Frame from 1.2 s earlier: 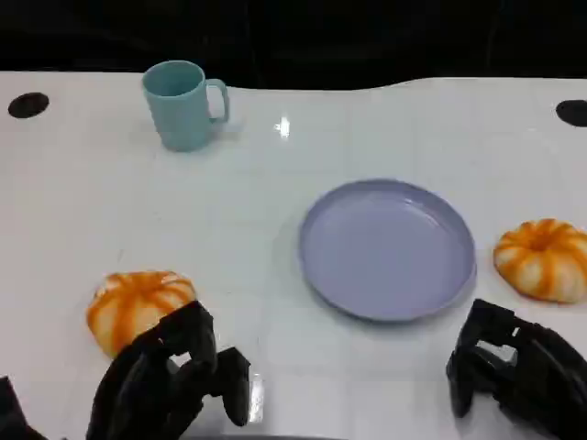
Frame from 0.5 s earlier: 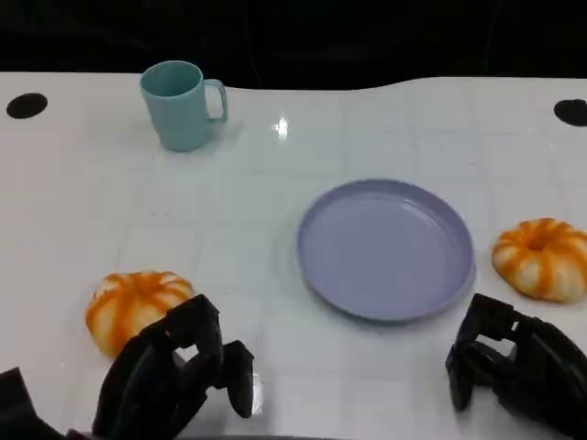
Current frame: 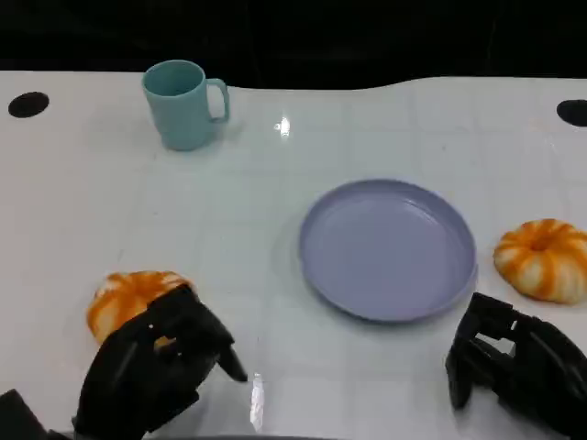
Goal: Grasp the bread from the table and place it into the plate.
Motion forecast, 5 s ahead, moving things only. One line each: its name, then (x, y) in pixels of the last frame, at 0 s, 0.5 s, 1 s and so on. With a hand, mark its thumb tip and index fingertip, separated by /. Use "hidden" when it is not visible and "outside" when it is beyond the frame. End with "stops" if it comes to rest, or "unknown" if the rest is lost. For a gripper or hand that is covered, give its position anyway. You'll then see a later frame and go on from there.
orange striped bread: (141, 314) (141, 314) (141, 314) (142, 312) (144, 306) (150, 295) (167, 264) (238, 220) (327, 213) (371, 218) (381, 225)
left black robot hand: (245, 379)/(228, 341) (227, 362)/(239, 280) (170, 366)/(200, 265) (141, 360)/(183, 273) (128, 347)/(176, 277) (129, 332)/(176, 273) (141, 301)/(185, 247) (214, 259)/(254, 204) (311, 253)/(341, 200) (357, 257)/(387, 208) (361, 260)/(397, 206)

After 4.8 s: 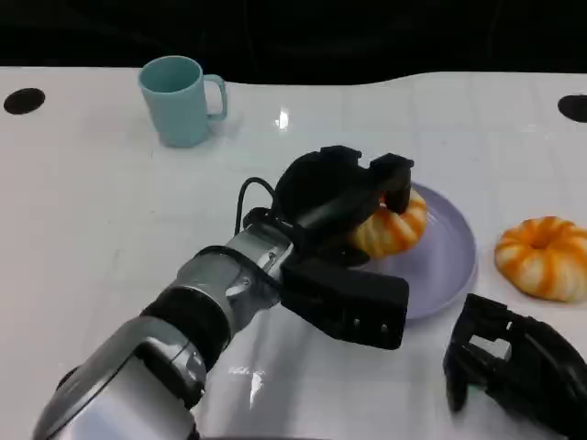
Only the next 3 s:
orange striped bread: (381, 220) (381, 233) (381, 246) (381, 251) stops
left black robot hand: (366, 258)/(399, 211) (354, 264)/(393, 198) (342, 270)/(387, 185) (316, 299)/(351, 205) (276, 329)/(282, 262) (251, 374)/(225, 328) (245, 404)/(208, 362)

